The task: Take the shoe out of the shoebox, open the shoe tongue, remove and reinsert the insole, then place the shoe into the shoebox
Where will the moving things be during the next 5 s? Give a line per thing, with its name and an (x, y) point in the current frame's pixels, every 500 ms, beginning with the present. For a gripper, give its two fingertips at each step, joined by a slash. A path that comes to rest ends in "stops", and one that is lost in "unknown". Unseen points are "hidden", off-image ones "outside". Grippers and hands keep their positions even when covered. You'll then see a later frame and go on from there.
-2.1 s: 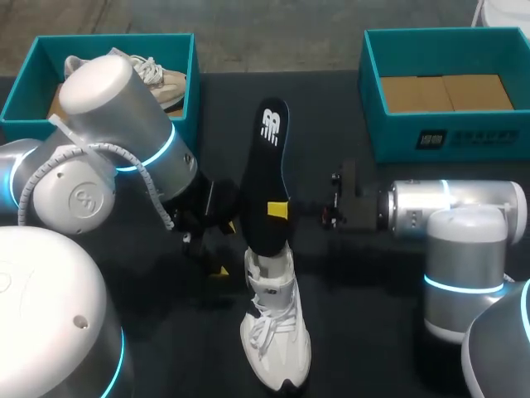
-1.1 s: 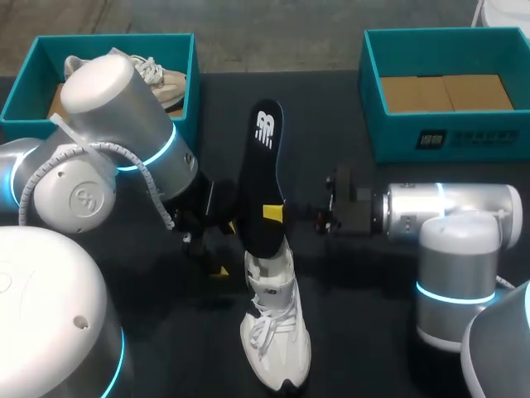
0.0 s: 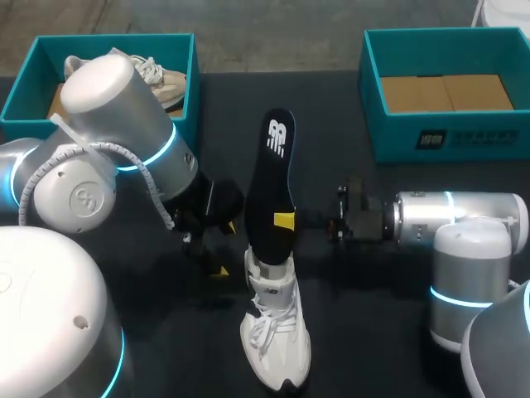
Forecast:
black insole with white logo: (272, 191) (269, 192) (269, 197) (269, 200) (268, 203) (269, 207) (269, 213) (268, 221) (268, 229) stops
robot's right gripper: (274, 219)/(274, 219) (272, 221)/(272, 220) (272, 223)/(273, 222) (273, 227)/(273, 227) (272, 230)/(272, 229) (273, 233)/(273, 233) (273, 239)/(273, 239) (272, 248)/(272, 247) (271, 258)/(271, 257) stops

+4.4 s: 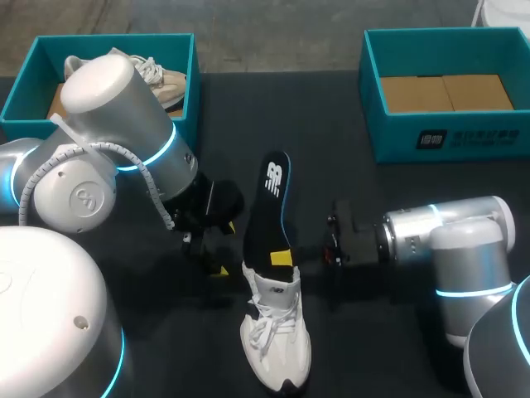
black insole with white logo: (268, 231) (267, 230) (265, 230) (264, 229) (265, 228) (266, 228) (267, 228) (267, 229) (267, 229) (268, 238) (269, 250)
robot's right gripper: (271, 260)/(271, 260) (270, 260)/(270, 259) (268, 257)/(268, 257) (268, 258)/(269, 256) (267, 255)/(268, 251) (265, 250)/(265, 245) (262, 238)/(263, 234) (264, 232)/(265, 228) (263, 230)/(263, 229) (265, 240)/(265, 240) (266, 254)/(266, 253)

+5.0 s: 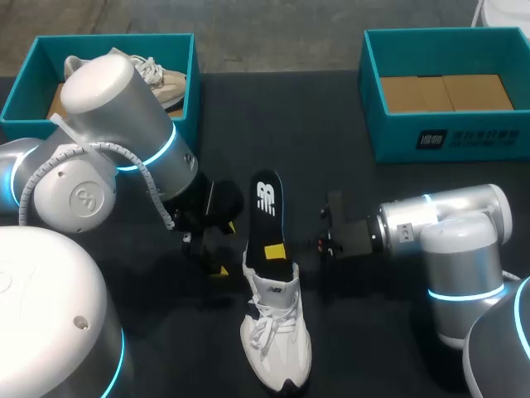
black insole with white logo: (269, 250) (267, 254) (268, 253) (268, 253) (268, 254) (269, 257) (269, 261) (269, 264) (270, 268) (270, 268) (270, 274)
robot's right gripper: (266, 254)/(266, 253) (263, 259)/(263, 259) (261, 257)/(262, 256) (259, 253)/(260, 251) (256, 243)/(257, 240) (258, 234)/(259, 234) (257, 239)/(257, 238) (258, 250)/(258, 250) (257, 250)/(259, 248) (258, 240)/(259, 236) (259, 239)/(259, 239)

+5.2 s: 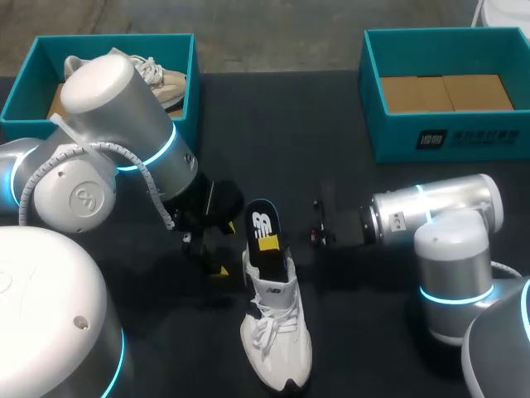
black insole with white logo: (270, 277) (272, 289) (272, 289) (272, 289) (272, 298) (272, 299) (272, 299) (272, 303) stops
robot's right gripper: (259, 245)/(260, 245) (260, 260)/(260, 260) (257, 252)/(260, 249) (259, 244)/(259, 244) (260, 257)/(260, 257) (257, 256)/(261, 253) (259, 247)/(260, 246) (259, 255)/(260, 255) (257, 259)/(260, 258) (254, 247)/(259, 242) (257, 238)/(263, 232)

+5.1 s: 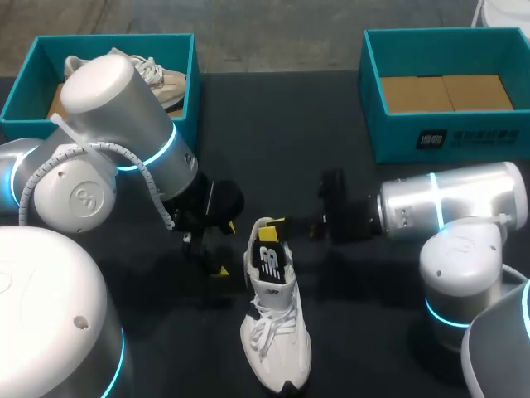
robot's left gripper: (229, 235)/(224, 273) (229, 235)/(224, 273) (229, 235)/(224, 273) (225, 228)/(216, 266) (197, 207)/(177, 243) (162, 183)/(138, 220) (150, 171)/(126, 208) (136, 162)/(107, 198) (130, 159)/(101, 194) stops
robot's right gripper: (260, 235)/(266, 230) (281, 230)/(290, 225) (293, 225)/(318, 221) (293, 230)/(321, 225) (281, 218)/(308, 213) (276, 221)/(283, 220) (265, 225)/(265, 225) (259, 232)/(259, 232) (267, 244)/(267, 244) (273, 247)/(273, 247) (275, 245)/(275, 245)

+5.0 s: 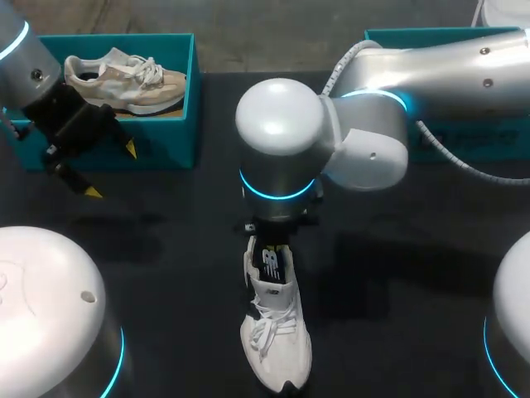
robot's right gripper: (275, 246)/(275, 246) (272, 251)/(272, 251) (279, 256)/(279, 256) (278, 263)/(278, 263) (286, 259)/(286, 259) (280, 266)/(280, 266) (285, 252)/(285, 252) (280, 261)/(280, 261) (277, 261)/(277, 261) (271, 266)/(271, 266) (273, 268)/(273, 268)

